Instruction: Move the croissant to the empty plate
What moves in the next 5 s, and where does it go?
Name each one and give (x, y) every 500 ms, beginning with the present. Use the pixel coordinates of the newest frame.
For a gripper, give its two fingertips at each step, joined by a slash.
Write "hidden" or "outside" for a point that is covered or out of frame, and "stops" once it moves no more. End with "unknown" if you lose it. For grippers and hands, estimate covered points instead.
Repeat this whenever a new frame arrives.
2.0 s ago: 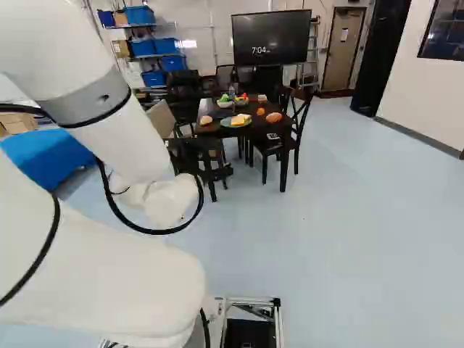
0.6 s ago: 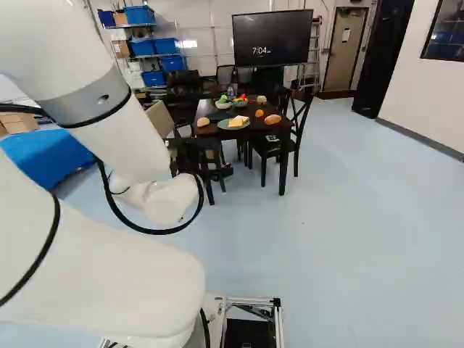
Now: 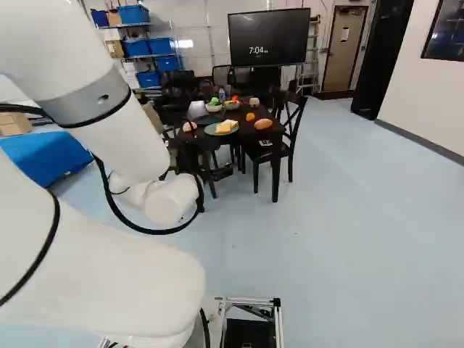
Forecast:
golden croissant: (250, 117) (249, 121) (249, 128) (251, 135) (257, 144) (262, 153) (257, 157) stops
black two-finger gripper: (201, 168)/(231, 169) (201, 168)/(231, 169) (201, 168)/(231, 169) (201, 168)/(231, 169) (201, 168)/(231, 169) (201, 168)/(231, 169) (201, 168)/(231, 169) (201, 167)/(231, 168) (205, 157)/(235, 157) (218, 151)/(247, 152) (229, 149)/(258, 150)

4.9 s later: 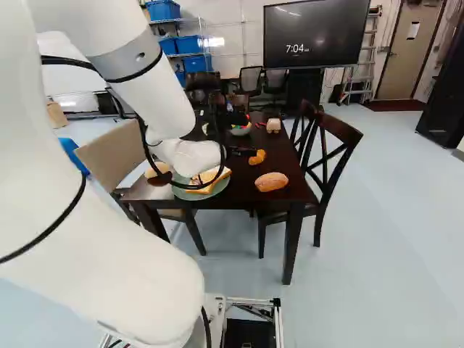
black two-finger gripper: (227, 149)/(257, 151) (236, 146)/(265, 149) (240, 146)/(269, 150) (244, 146)/(273, 151) (244, 147)/(273, 153) (244, 148)/(273, 155) (244, 150)/(271, 156) (245, 152)/(268, 157) (248, 153)/(263, 157) stops

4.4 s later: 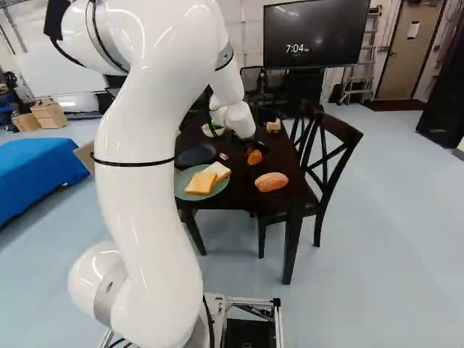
golden croissant: (254, 157) (254, 157) (254, 157) (254, 157) (254, 157) (254, 155) (248, 152) (239, 147) (229, 143) (221, 139) (213, 138)
black two-finger gripper: (248, 153)/(263, 157) (248, 152)/(263, 156) (248, 151)/(264, 156) (248, 152)/(264, 156) (249, 153)/(263, 157) (249, 151)/(262, 155) (243, 147)/(256, 152) (233, 143)/(247, 148) (223, 138)/(237, 144) (216, 136)/(229, 140) (207, 135)/(221, 138)

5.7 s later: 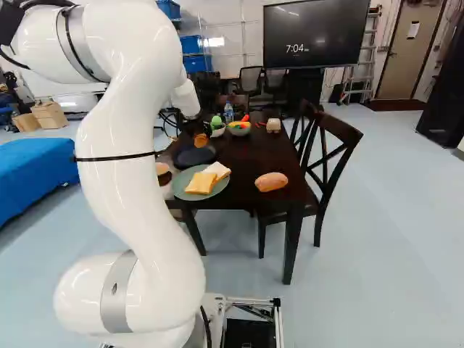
golden croissant: (201, 140) (194, 147) (193, 151) (194, 153) (194, 153) (194, 153) (194, 153) (194, 153) (194, 153) (194, 153) (197, 150)
black two-finger gripper: (194, 138)/(208, 140) (187, 145)/(201, 147) (184, 147)/(201, 150) (180, 145)/(205, 151) (179, 143)/(207, 147) (181, 139)/(209, 143) (184, 138)/(214, 142) (185, 137)/(217, 140) (185, 135)/(218, 137) stops

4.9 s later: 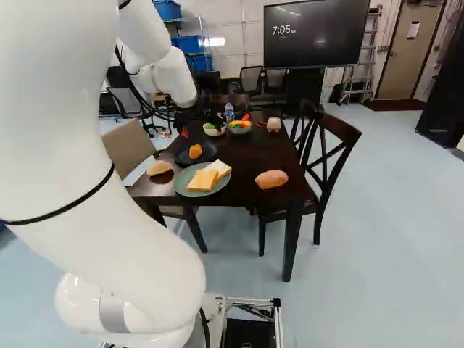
golden croissant: (195, 152) (203, 145) (209, 138) (214, 132) (217, 129) (218, 128) (218, 128) hidden (218, 128) stops
black two-finger gripper: (185, 134)/(219, 136) (185, 134)/(219, 135) (185, 134)/(219, 135) (185, 134)/(219, 135) (185, 134)/(219, 134) (185, 135)/(219, 134) (185, 137)/(220, 136) (187, 141)/(221, 139) (191, 146)/(226, 142) (195, 151)/(229, 149) (199, 157)/(231, 157)

